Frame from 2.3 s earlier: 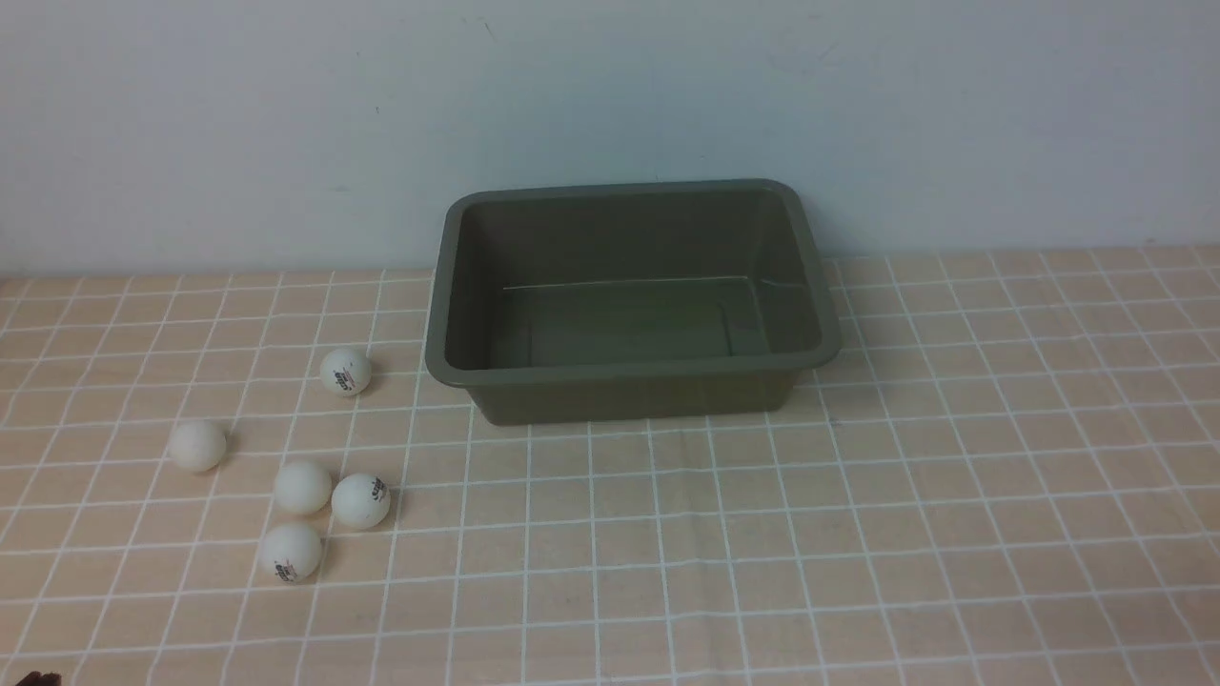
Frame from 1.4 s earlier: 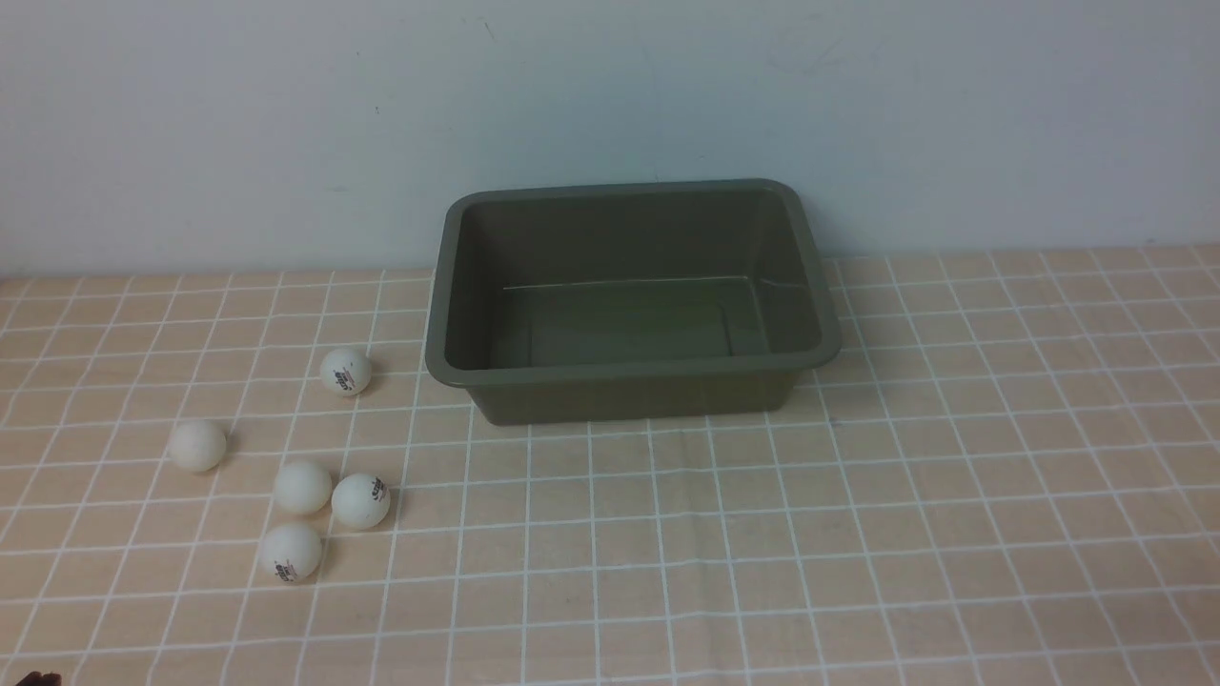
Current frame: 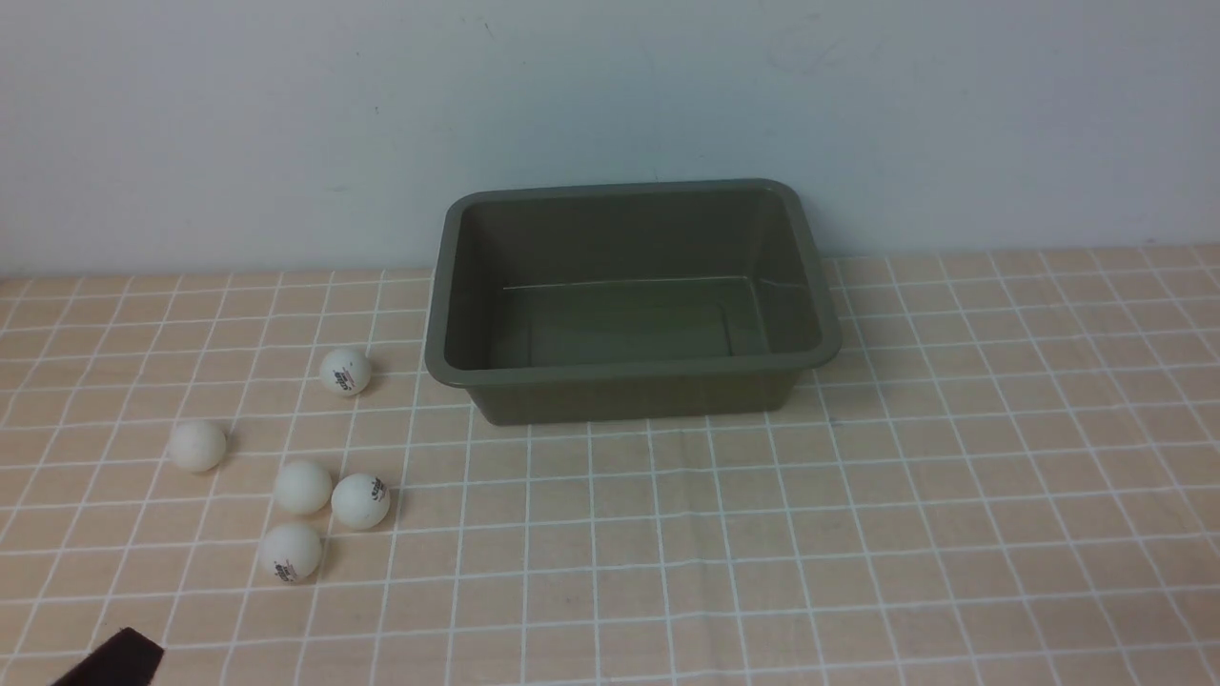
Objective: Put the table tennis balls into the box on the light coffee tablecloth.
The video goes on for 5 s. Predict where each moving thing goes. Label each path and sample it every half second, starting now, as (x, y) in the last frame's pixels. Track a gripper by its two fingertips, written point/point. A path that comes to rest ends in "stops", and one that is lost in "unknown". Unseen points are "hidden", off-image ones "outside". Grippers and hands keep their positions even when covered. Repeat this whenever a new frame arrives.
white table tennis ball: (198, 446) (198, 446) (198, 446) (198, 446) (194, 446) (194, 446) (194, 446) (194, 446) (256, 284) (518, 183) (576, 236)
robot's left gripper: (143, 652)/(143, 652) outside (236, 343)/(236, 343) (98, 369)/(113, 370) (120, 440)/(207, 439) (128, 413)/(205, 391) (150, 437)/(222, 418) (164, 457)/(230, 440) (211, 342)/(257, 323) (507, 187)/(548, 175) (587, 305)/(626, 298)

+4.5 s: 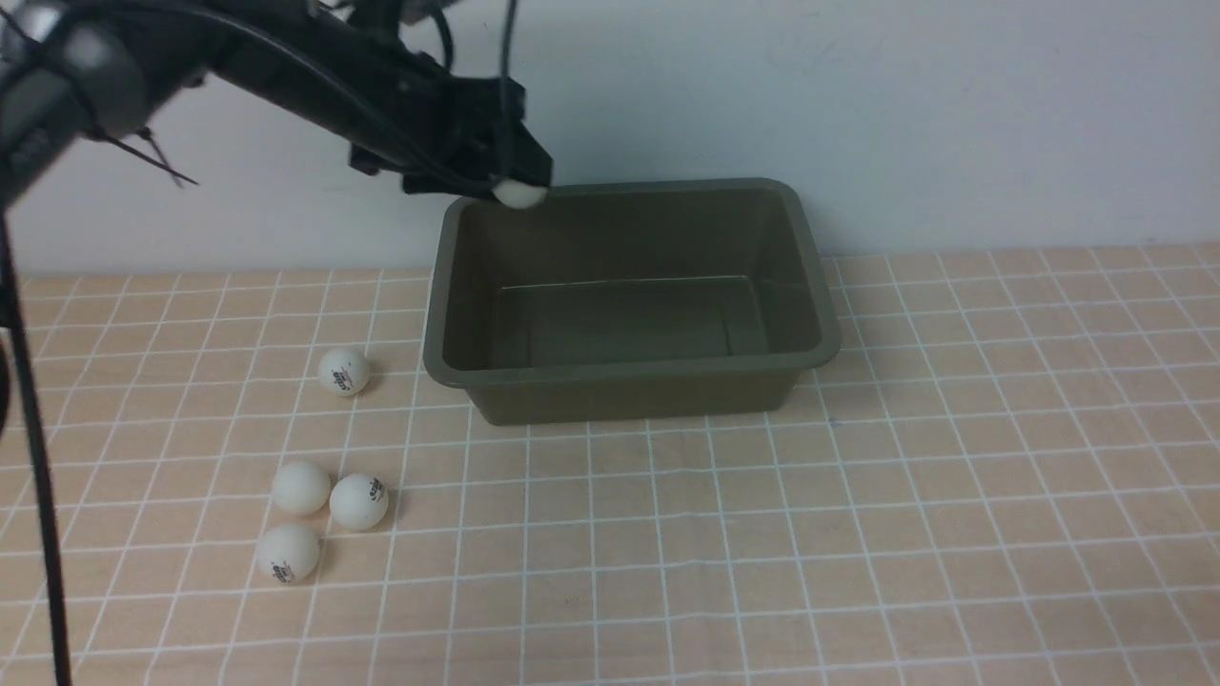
white table tennis ball: (518, 183) (576, 236) (634, 290) (692, 343) (714, 330) (736, 318) stops
white table tennis ball: (345, 372) (345, 372) (345, 372) (345, 372) (345, 372) (345, 372) (347, 370) (350, 367) (345, 306) (440, 292) (573, 332)
robot's left gripper: (507, 187)/(548, 175) (587, 305)/(626, 298) (577, 309)/(624, 305) (406, 96)/(467, 104) (299, 251)/(360, 257) (299, 351)/(356, 361) (321, 372)/(376, 380) (333, 356)/(378, 363) (301, 340)/(347, 350) (509, 218)/(552, 223) (558, 321)/(598, 335)

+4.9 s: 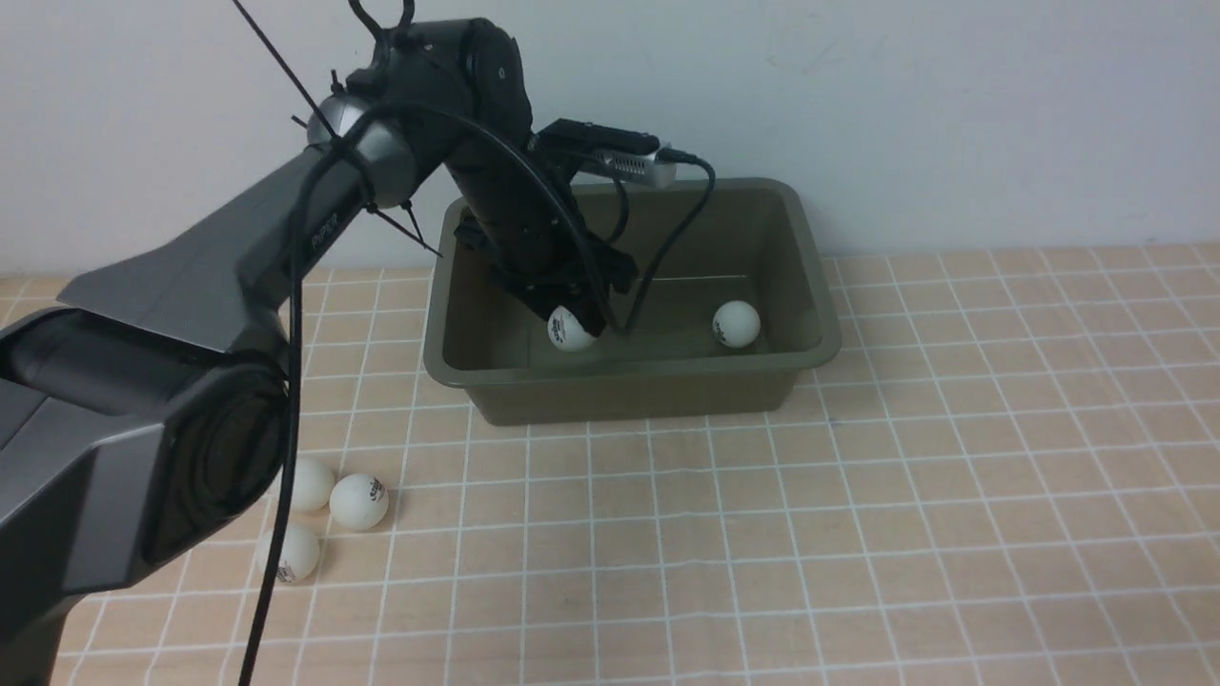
white table tennis ball: (572, 326) (577, 354) (593, 353) (614, 352) (633, 356) stops
white table tennis ball: (307, 484) (307, 484) (307, 484) (307, 484) (307, 484) (307, 484) (307, 484) (306, 484) (355, 338) (519, 318) (571, 333)
white table tennis ball: (360, 501) (360, 501) (360, 501) (360, 501) (360, 501) (360, 501) (370, 507) (391, 520) (398, 525) (392, 527) (378, 530)
robot's left gripper: (559, 314)/(599, 326) (549, 300)/(599, 317) (376, 6)/(448, 29) (192, 337)/(267, 360) (239, 400)/(308, 409) (274, 458)/(338, 464) (281, 474)/(344, 479) (290, 473)/(339, 476) (298, 347)/(348, 348) (530, 289)/(573, 296) (552, 301)/(604, 312)

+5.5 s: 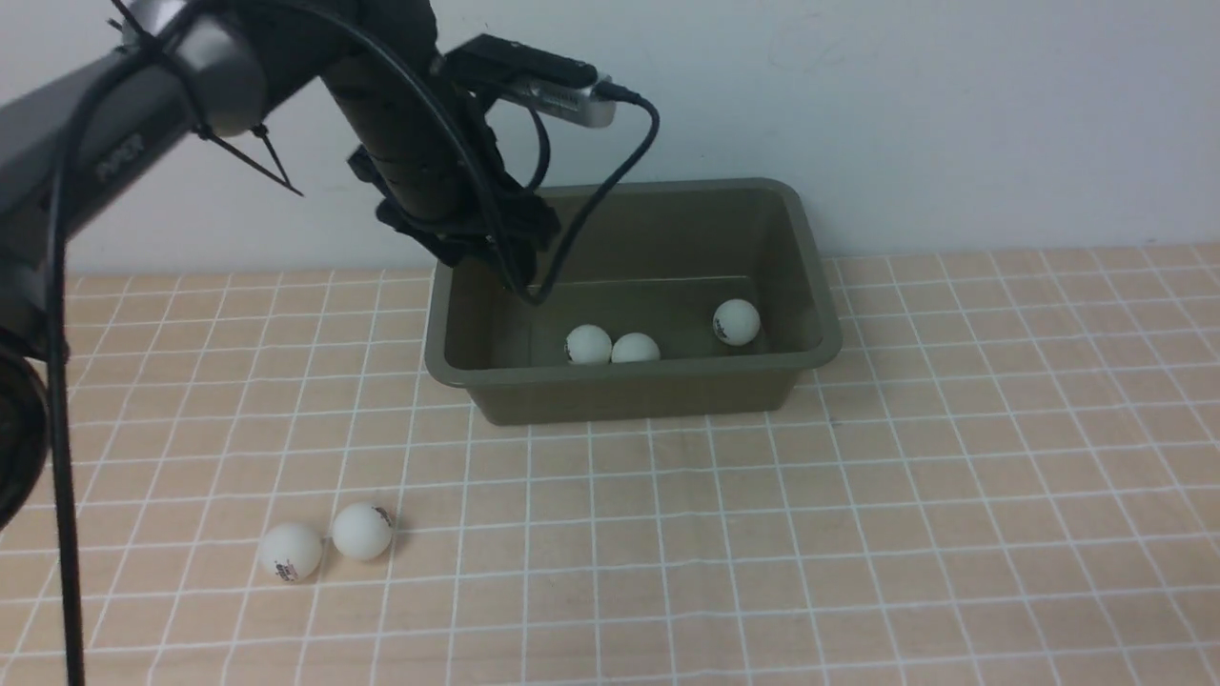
white table tennis ball: (589, 347) (598, 338) (600, 335) stops
white table tennis ball: (362, 532) (363, 523) (366, 516) hidden hidden hidden hidden (574, 364) (580, 363) (587, 363) (591, 362)
robot's left gripper: (475, 260)/(531, 284) (287, 325)/(354, 358) (321, 454)/(379, 490) (347, 503)/(400, 536) (343, 486)/(386, 512) (457, 195)/(506, 206) (525, 285)/(568, 298) (516, 255)/(563, 272) (225, 233)/(293, 252) (228, 492)/(291, 512) (235, 501)/(299, 522)

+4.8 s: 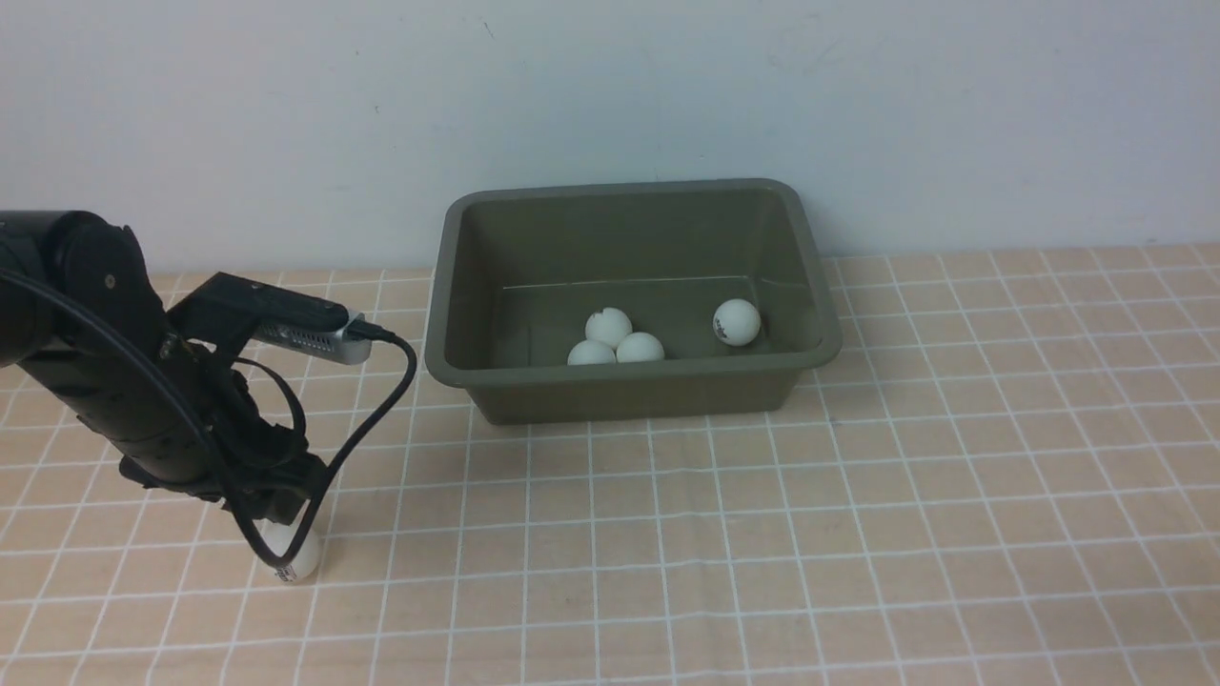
white table tennis ball: (639, 356) (639, 356) (639, 356) (639, 356) (639, 356) (658, 353) (689, 344) (689, 337) stops
white table tennis ball: (608, 330) (608, 330) (608, 330) (608, 330) (608, 330) (616, 324) (639, 312) (662, 305) (672, 302) (659, 304) (652, 306)
white table tennis ball: (591, 362) (591, 362) (591, 362) (591, 362) (591, 362) (591, 362) hidden hidden hidden (679, 373) (666, 373)
white table tennis ball: (290, 553) (290, 553) (347, 456) (444, 295) (501, 198) hidden (511, 375) hidden hidden hidden hidden
robot's left gripper: (231, 490)/(294, 510) (248, 536)/(310, 556) (268, 543)/(317, 558) (301, 359)/(352, 367) (535, 223)/(578, 236) (537, 286)/(585, 301) (556, 255)/(572, 260) outside outside (28, 422)/(28, 422) (6, 596)/(6, 596)

